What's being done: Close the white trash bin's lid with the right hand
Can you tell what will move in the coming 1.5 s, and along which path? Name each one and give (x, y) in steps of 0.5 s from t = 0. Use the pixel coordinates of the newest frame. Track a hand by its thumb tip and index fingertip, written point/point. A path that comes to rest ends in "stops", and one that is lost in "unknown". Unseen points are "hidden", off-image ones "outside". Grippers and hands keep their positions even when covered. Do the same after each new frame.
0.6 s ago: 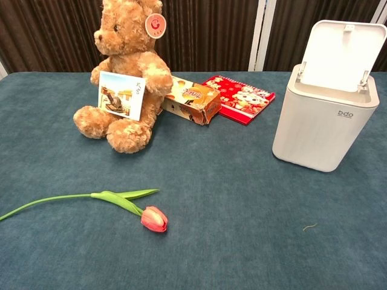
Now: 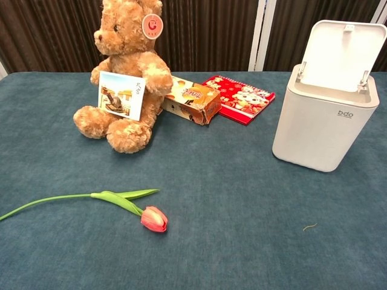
white trash bin lid: (341, 56) (341, 56) (341, 58) (335, 74)
black robot hand: outside outside (384, 47)/(353, 27) (386, 87)/(345, 71)

